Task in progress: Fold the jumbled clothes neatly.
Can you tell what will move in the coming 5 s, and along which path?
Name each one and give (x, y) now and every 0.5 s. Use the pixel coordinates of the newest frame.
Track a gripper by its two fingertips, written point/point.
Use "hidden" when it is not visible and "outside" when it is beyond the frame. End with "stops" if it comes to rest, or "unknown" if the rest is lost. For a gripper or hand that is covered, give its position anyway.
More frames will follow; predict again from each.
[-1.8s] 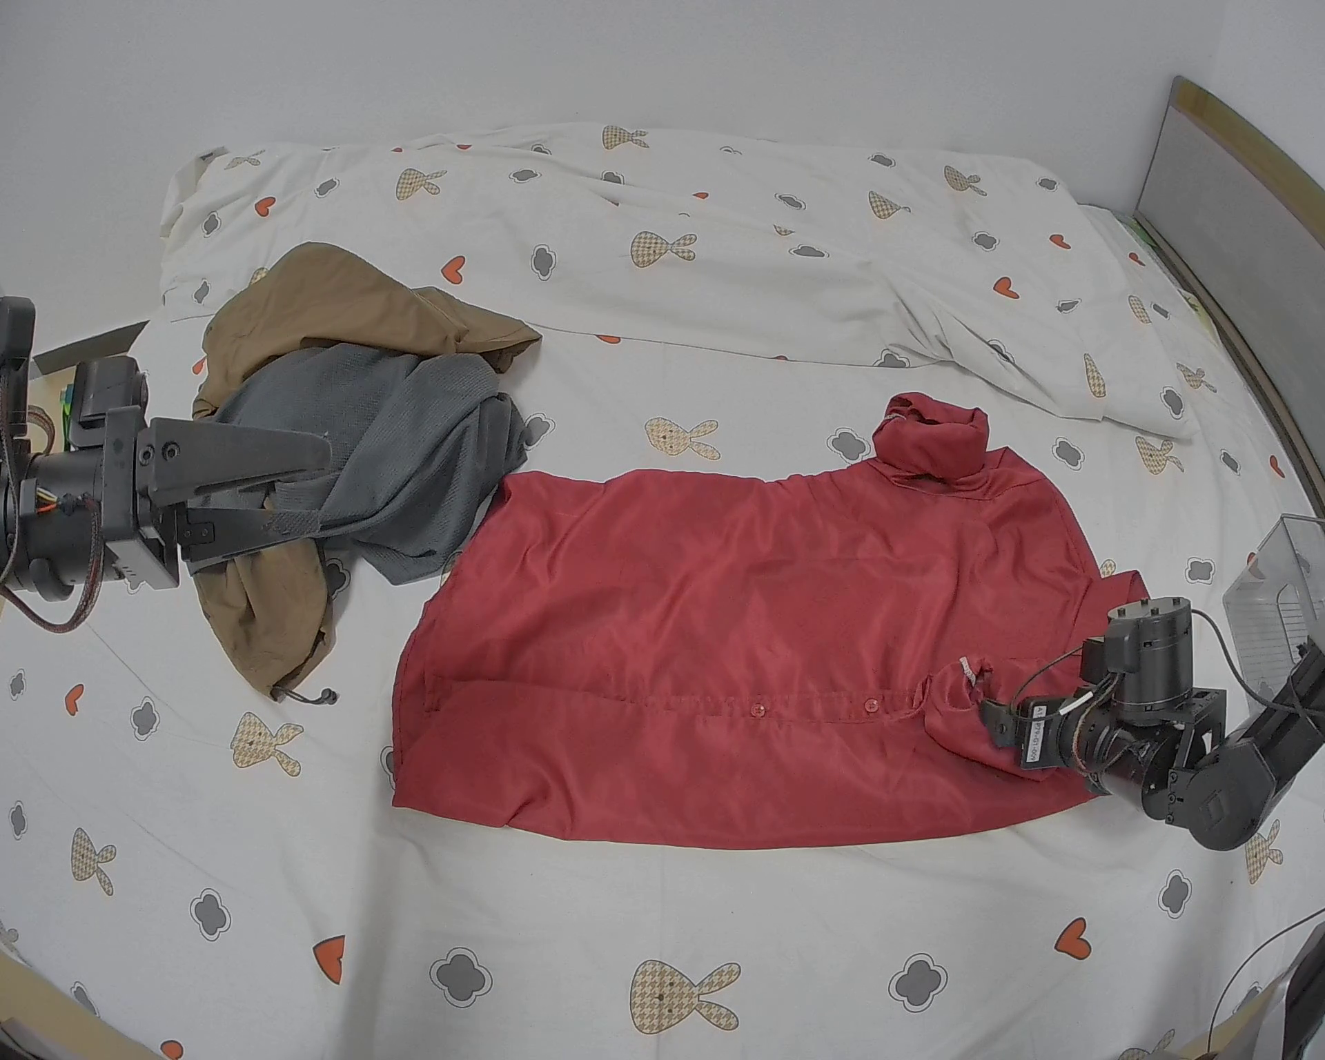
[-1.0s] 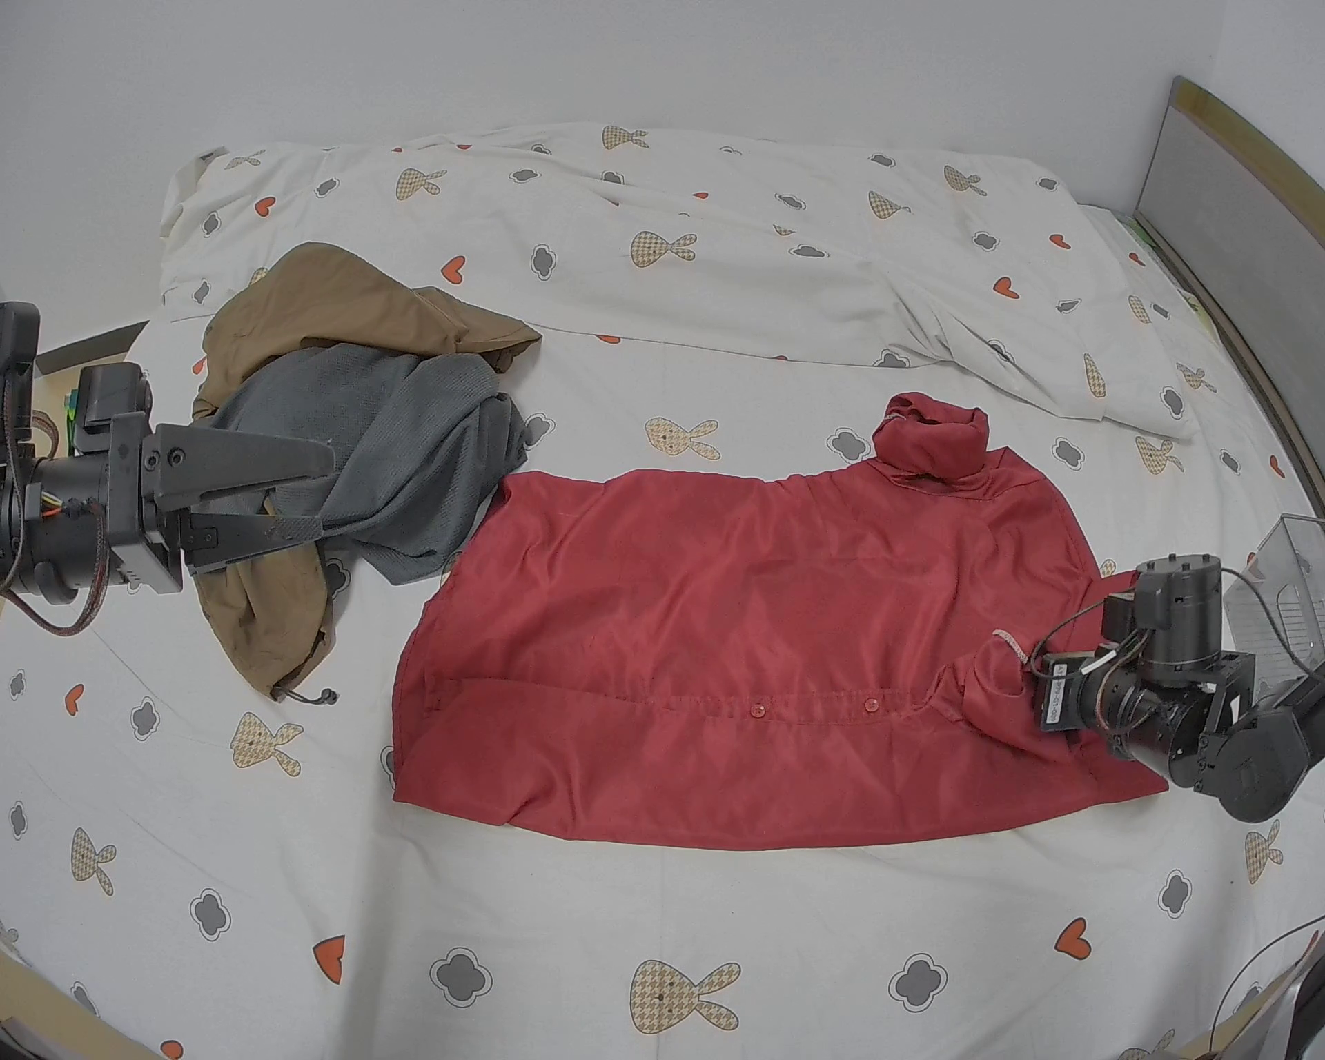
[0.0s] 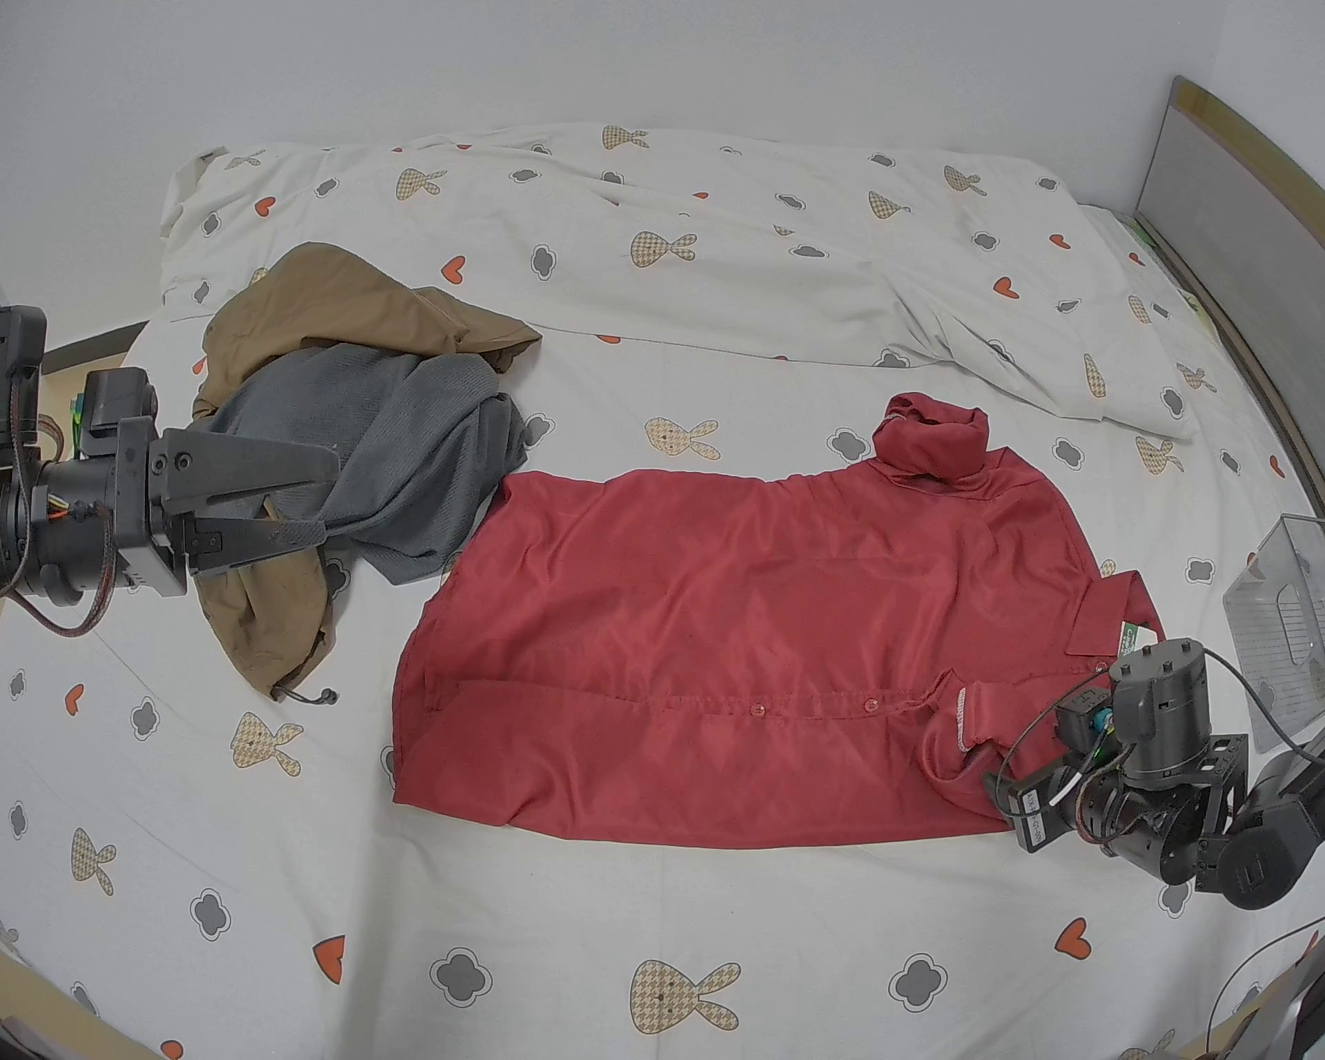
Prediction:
robot's left gripper: (324, 523)/(332, 460) (325, 527)/(333, 464) (325, 531)/(334, 468) (326, 532)/(334, 469) (328, 534)/(337, 472) (329, 536)/(339, 474) (330, 538)/(340, 476) (331, 539)/(341, 478) (331, 538)/(341, 476) (330, 539)/(340, 477) (370, 596)/(400, 566)
robot's right gripper: (989, 768)/(1061, 727) (984, 791)/(1081, 736) (1024, 782)/(1092, 748) (1073, 747)/(1078, 743) (1101, 739)/(1107, 735) (1075, 763)/(1166, 709) (1017, 767)/(1096, 735) (947, 731)/(1025, 721) (920, 768)/(1000, 757) (928, 744)/(1006, 743) (1048, 748)/(1139, 722)

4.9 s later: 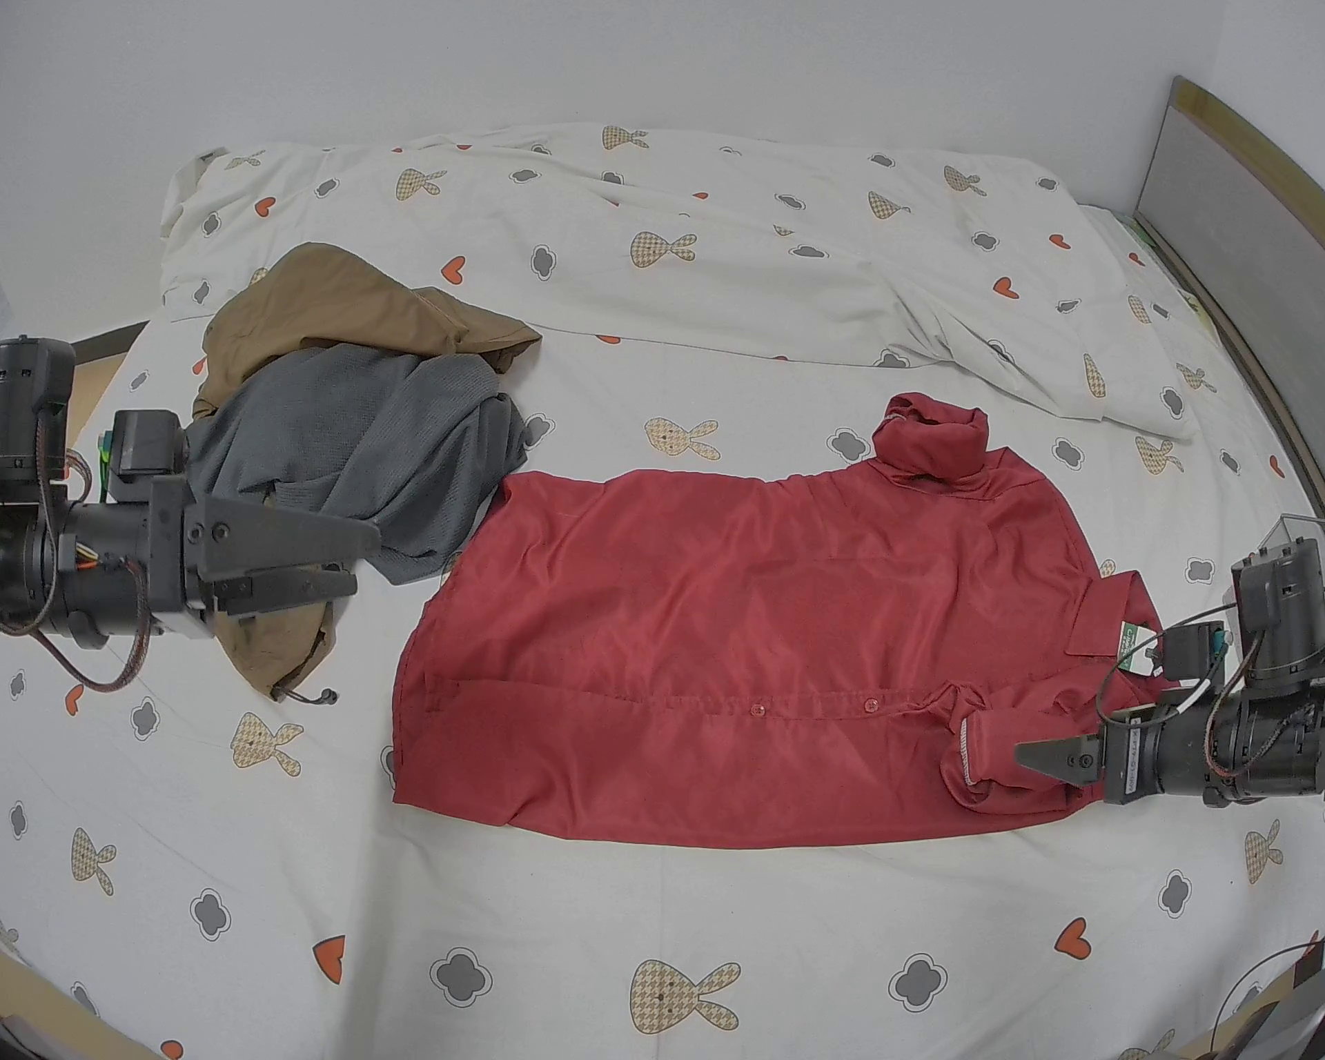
robot's left gripper: (357, 576)/(373, 535) (344, 678)/(445, 721) (376, 783)/(474, 839) (395, 771)/(475, 863) (409, 733)/(480, 834) (442, 730)/(509, 830) (449, 741)/(498, 815) (468, 774)/(472, 780) (463, 770)/(467, 775) stops
robot's right gripper: (1021, 746)/(1106, 730) (1077, 793)/(1175, 740) (1079, 837)/(1171, 792) (1116, 855)/(1204, 818) (1119, 851)/(1206, 814) (1120, 849)/(1207, 813) (1121, 851)/(1208, 814) (1132, 864)/(1217, 813) (1115, 798)/(1199, 756) (1083, 792)/(1161, 768) (1108, 785)/(1165, 800)

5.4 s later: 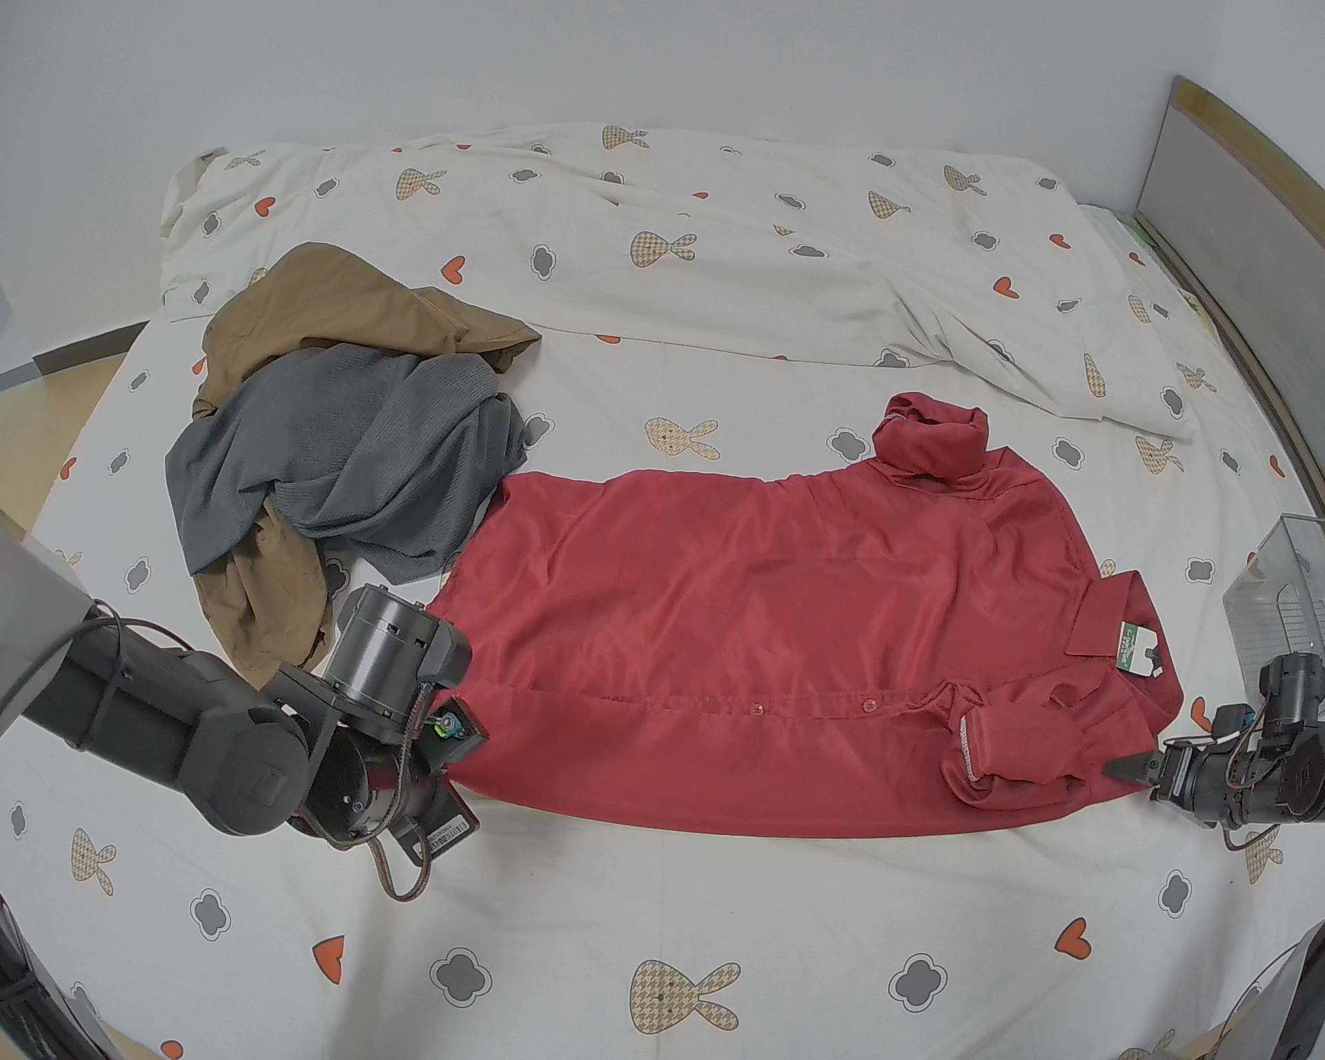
red button-up shirt: (783, 650) (782, 650) (779, 657) (775, 674) (773, 708) (775, 746) (775, 758) stops
robot's left gripper: (442, 768)/(446, 774) (437, 772)/(441, 778) (431, 785)/(434, 790) (402, 820)/(405, 826) (374, 874)/(378, 880) (371, 922)/(375, 928) (384, 916)/(387, 922) (358, 866)/(425, 982) (336, 806)/(426, 922) (334, 612)/(473, 628) (289, 459)/(377, 369)
robot's right gripper: (1108, 765)/(1155, 794) (1115, 736)/(1158, 769) (1137, 756)/(1139, 758) (1150, 792)/(1153, 794) (1182, 818)/(1185, 820) (1188, 852)/(1192, 853) (1182, 852)/(1195, 853) (1160, 835)/(1213, 840) (1186, 733)/(1222, 777) (1061, 644)/(1095, 699) (930, 753)/(984, 786)

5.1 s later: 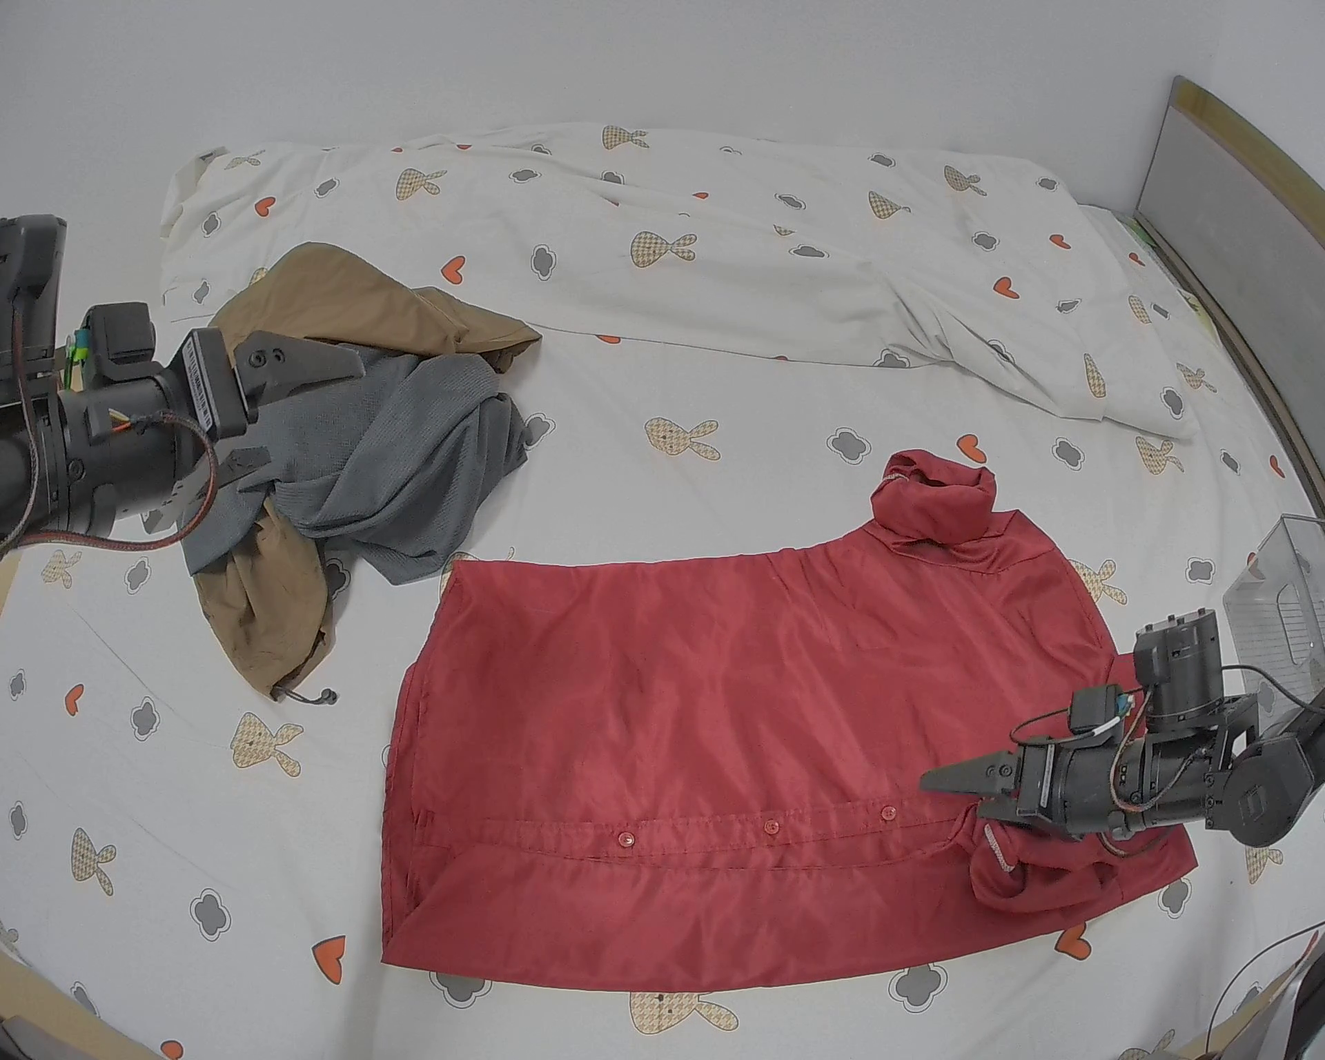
robot's left gripper: (272, 450)/(359, 365) (249, 400)/(312, 279) (274, 405)/(331, 301) (269, 409)/(323, 304) (269, 410)/(324, 305) (267, 406)/(321, 300) (261, 399)/(314, 291) (262, 400)/(316, 293) (261, 402)/(315, 296) stops
robot's right gripper: (923, 779)/(981, 809) (922, 835)/(986, 859) (951, 807)/(1010, 828) (975, 858)/(1044, 863) (941, 892)/(1019, 891) (939, 896)/(1020, 894) (975, 807)/(1049, 812) (1040, 570)/(1103, 629) (1021, 484)/(1088, 552) (995, 475)/(1062, 539) (979, 470)/(1047, 533)

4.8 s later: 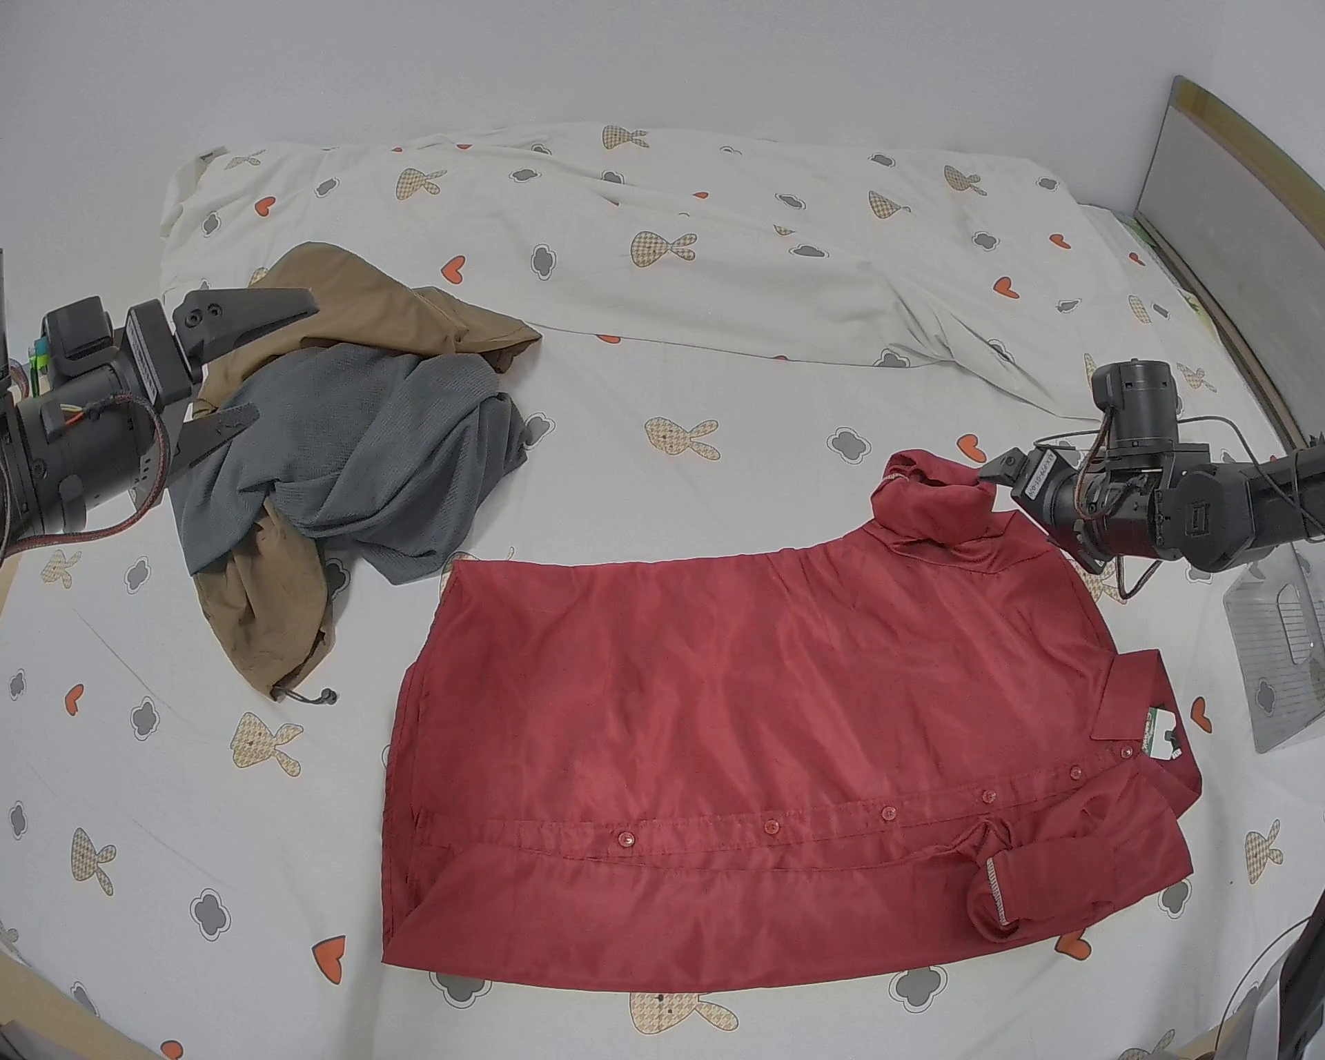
robot's left gripper: (261, 407)/(315, 301) (263, 413)/(318, 309) (265, 423)/(323, 326) (265, 424)/(323, 327) (275, 429)/(335, 334) (276, 430)/(336, 335) (276, 429)/(336, 335) (283, 437)/(346, 347) (363, 533)/(452, 526) (418, 566)/(500, 612) (443, 590)/(521, 637)
robot's right gripper: (984, 470)/(1052, 534) (974, 469)/(1042, 531) (972, 465)/(1036, 524) (997, 502)/(1001, 505) (1008, 533)/(1013, 537) (976, 495)/(1040, 551) (966, 478)/(1031, 535) (992, 517)/(997, 522) (1030, 519)/(1035, 525) (1051, 545)/(1057, 550) (1084, 611)/(1089, 617)

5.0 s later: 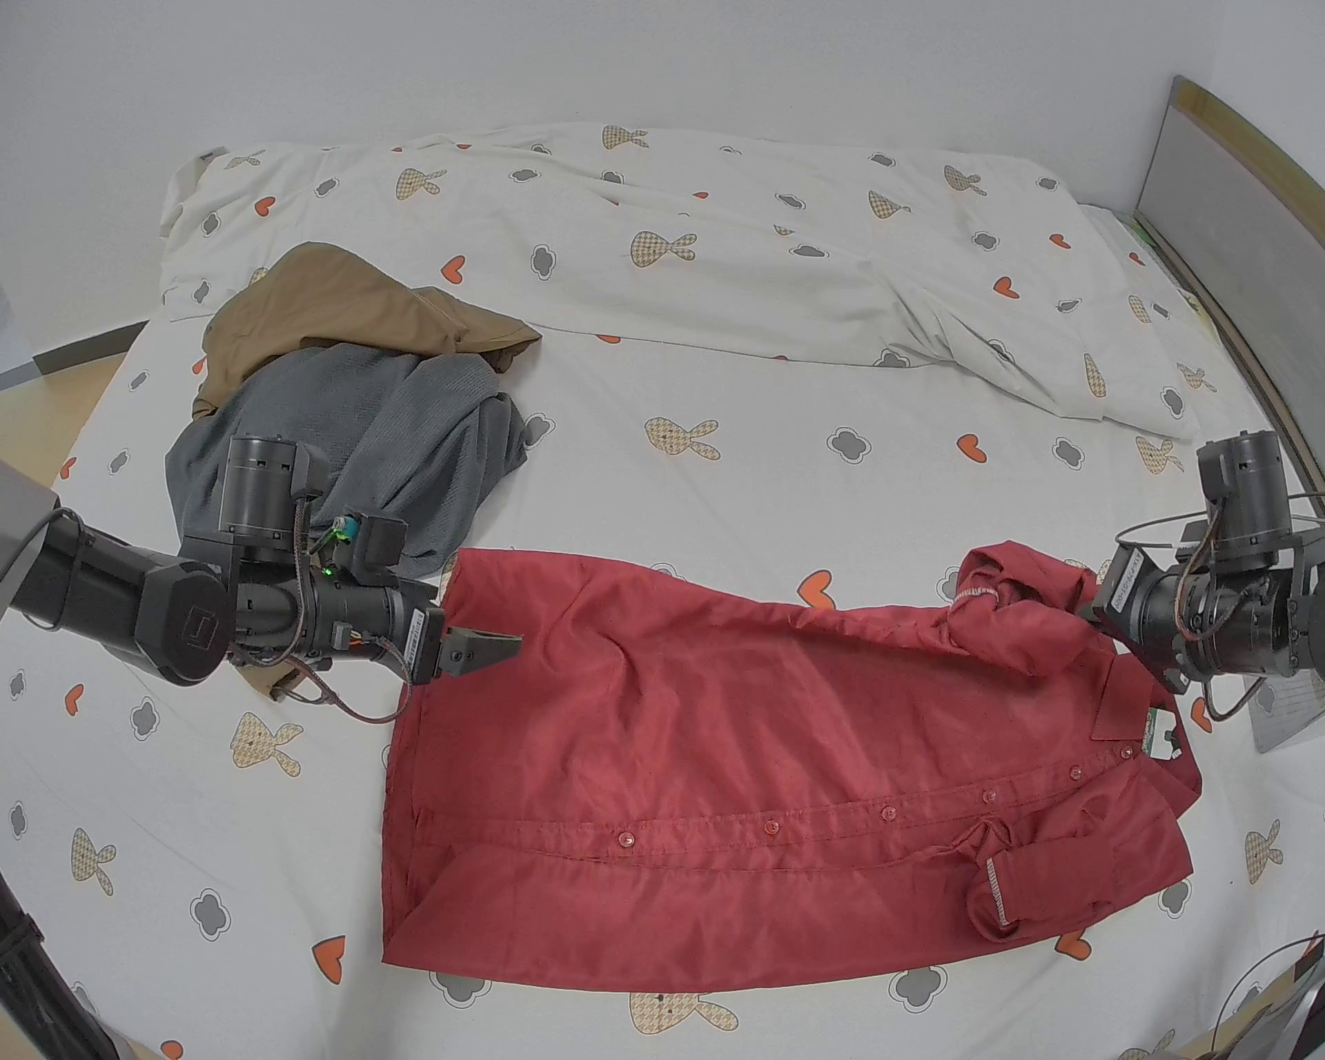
robot's left gripper: (443, 590)/(521, 637) (469, 560)/(547, 619) (481, 567)/(577, 588) (512, 553)/(611, 496) (511, 566)/(609, 498) (512, 585)/(607, 520) (556, 566)/(562, 562) (529, 581)/(534, 578) (482, 601)/(564, 553) (465, 807)/(580, 754) (382, 877)/(520, 866)
robot's right gripper: (1084, 611)/(1089, 617) (1097, 659)/(1103, 665) (1097, 675)/(1103, 680) (1098, 685)/(1103, 690) (1099, 687)/(1104, 692) (1099, 686)/(1104, 691) (1100, 689)/(1105, 694) (1101, 690)/(1105, 695) stops

